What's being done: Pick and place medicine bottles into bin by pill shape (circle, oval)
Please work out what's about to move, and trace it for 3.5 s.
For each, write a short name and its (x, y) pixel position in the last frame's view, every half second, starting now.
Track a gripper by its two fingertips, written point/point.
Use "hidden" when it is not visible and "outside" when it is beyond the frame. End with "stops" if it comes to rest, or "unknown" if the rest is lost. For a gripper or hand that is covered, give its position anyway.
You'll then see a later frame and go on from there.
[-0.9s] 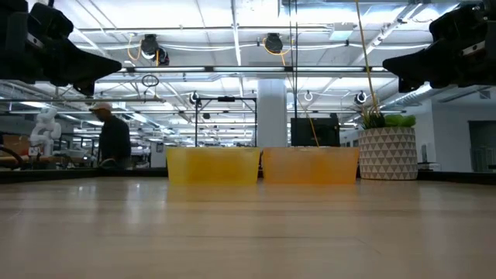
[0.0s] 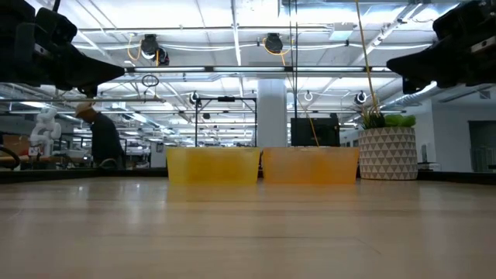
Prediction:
robot's right gripper: (389, 80)/(389, 80) (391, 68)/(391, 68) stops

